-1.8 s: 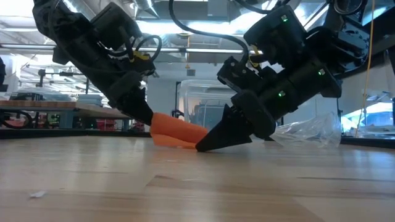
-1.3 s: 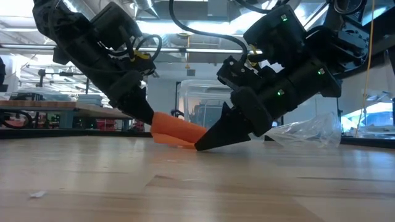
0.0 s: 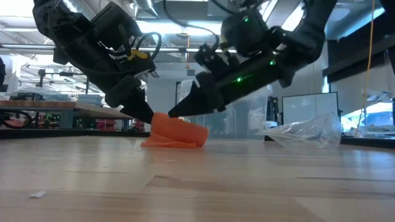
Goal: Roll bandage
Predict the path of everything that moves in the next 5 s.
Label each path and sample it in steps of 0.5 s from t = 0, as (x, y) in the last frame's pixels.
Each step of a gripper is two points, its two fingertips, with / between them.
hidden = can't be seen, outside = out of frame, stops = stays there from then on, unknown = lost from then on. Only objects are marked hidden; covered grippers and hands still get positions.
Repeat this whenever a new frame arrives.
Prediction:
robot's left gripper: (159, 125)/(159, 126) (153, 118)/(153, 119) (173, 105)/(174, 105) (171, 134)/(172, 134) (163, 140)/(163, 140) (175, 112)/(176, 111) (162, 144)/(163, 145) (155, 143)/(154, 144) (153, 96)/(152, 94) (170, 110)/(173, 108) (170, 118)/(175, 116)
robot's right gripper: (170, 115)/(177, 115) (180, 136)/(185, 133) (178, 133)/(184, 131) (176, 104)/(182, 104) (184, 119)/(191, 119) (180, 128)/(187, 127) (178, 104)/(184, 107) (177, 100)/(183, 103) (186, 96)/(191, 100) (271, 97)/(269, 94) (294, 126)/(296, 128)

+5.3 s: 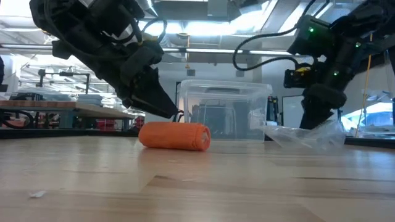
clear plastic bag: (307, 135) (299, 133) (302, 134) (301, 121) (289, 86) (276, 52) (269, 29) (265, 14) (262, 4) (261, 3) (258, 3)
robot's left gripper: (172, 116)/(176, 113) (185, 100)/(190, 95) (182, 114)/(187, 111) (181, 117)/(186, 114) (192, 103)/(197, 98) (199, 81)/(200, 80) (201, 71)/(199, 66) (216, 12)/outside outside (216, 11)/(215, 1) outside
robot's right gripper: (297, 136)/(297, 136) (254, 73)/(254, 73) (272, 118)/(273, 118) (272, 149)/(273, 147) (233, 100)/(232, 100) (247, 45)/(247, 45) outside outside outside outside outside

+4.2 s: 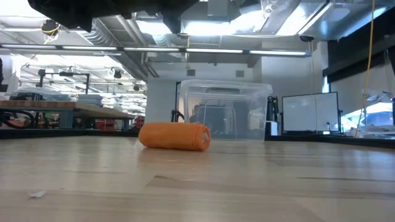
clear plastic bag: (262, 3) (260, 3) (257, 3) (255, 5) (251, 11) (243, 35) (236, 42) (236, 40) (236, 40) (226, 67) (228, 65)
robot's left gripper: outside outside outside outside outside (196, 28)/(196, 28) (183, 50)/(183, 50) (180, 55)/(180, 55) (181, 55)/(181, 55) (179, 57)/(179, 57) (179, 58)/(179, 58)
robot's right gripper: outside outside outside outside outside (240, 0)/(239, 1) (256, 32)/(251, 45) (268, 24)/(261, 34) outside (222, 44)/(220, 51) outside

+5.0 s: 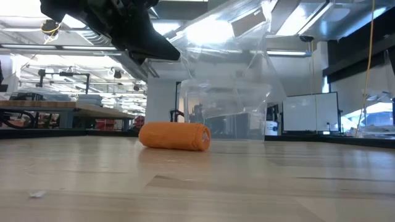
clear plastic bag: (228, 65) (224, 79) (224, 92) (225, 90) (218, 66) (215, 54) (215, 54) (214, 55) (214, 56) (209, 59) (202, 63)
robot's left gripper: (179, 58)/(179, 58) (178, 58)/(178, 58) (179, 59)/(179, 59) (172, 35)/(171, 26) (180, 32)/(179, 20) (191, 18)/(189, 7) (190, 16)/(190, 10) (190, 12)/(190, 12) stops
robot's right gripper: outside (217, 46)/(216, 55) (223, 66)/(223, 66) (230, 81)/(230, 81) (225, 42)/(225, 42) (220, 34)/(220, 34) (221, 34)/(221, 35) (223, 28)/(223, 30) outside/(186, 3) outside/(180, 4) (184, 7)/(184, 10)

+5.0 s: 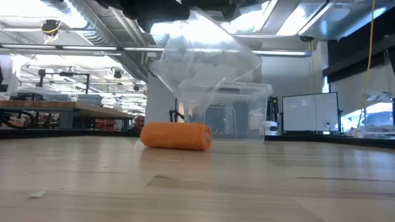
clear plastic bag: (202, 63) (170, 61) (154, 72) (152, 78) (154, 79) (148, 78) (147, 74) (163, 63) (153, 59) (149, 67) (144, 73)
robot's left gripper: (189, 14)/(189, 14) (187, 9)/(187, 9) outside (189, 12)/(188, 8) (197, 32)/(196, 23) (197, 30)/(197, 29) (196, 18)/(196, 18) (192, 0)/(192, 0) outside (184, 12)/(184, 12) (183, 14)/(183, 14)
robot's right gripper: (184, 7)/(184, 10) (192, 21)/(192, 22) (194, 44)/(195, 45) (192, 41)/(193, 42) (193, 42)/(193, 43) (193, 42)/(193, 43) (193, 63)/(193, 64) (213, 93)/(213, 94) (228, 90)/(227, 94) (203, 28)/(200, 42) (191, 38)/(192, 51)

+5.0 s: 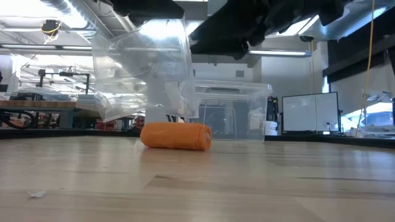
clear plastic bag: (144, 73) (141, 72) (139, 72) (139, 73) (138, 73) (136, 73) (127, 79) (140, 71) (127, 85) (114, 98) (114, 98)
robot's left gripper: (183, 14)/(183, 14) (183, 14)/(183, 14) (183, 14)/(183, 14) (183, 15)/(183, 15) (183, 15)/(183, 15) (177, 13)/(177, 13) (165, 12)/(165, 12) (174, 7)/(174, 7) (170, 21)/(170, 21) (157, 60)/(157, 60) (167, 54)/(167, 54)
robot's right gripper: (191, 38)/(192, 51) (185, 37)/(187, 48) (182, 48)/(185, 55) (176, 48)/(179, 57) (164, 39)/(167, 48) (183, 60)/(183, 61) (188, 50)/(189, 57) (176, 53)/(178, 62) (192, 71)/(191, 75) (208, 75)/(206, 79) (168, 91)/(173, 96)

